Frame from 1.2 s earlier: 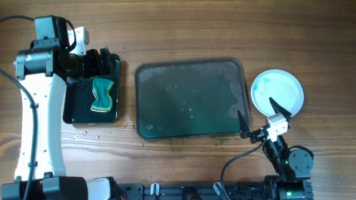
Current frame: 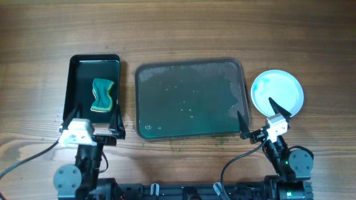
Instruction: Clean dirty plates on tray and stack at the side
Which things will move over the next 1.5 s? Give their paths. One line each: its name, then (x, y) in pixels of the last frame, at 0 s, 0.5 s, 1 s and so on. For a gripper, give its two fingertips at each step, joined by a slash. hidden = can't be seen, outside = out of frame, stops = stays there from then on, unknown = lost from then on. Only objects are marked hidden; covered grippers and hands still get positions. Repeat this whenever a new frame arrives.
robot's left gripper: (81, 102)/(116, 104) (86, 104)/(116, 102) (90, 108)/(119, 105) (90, 108)/(119, 105)

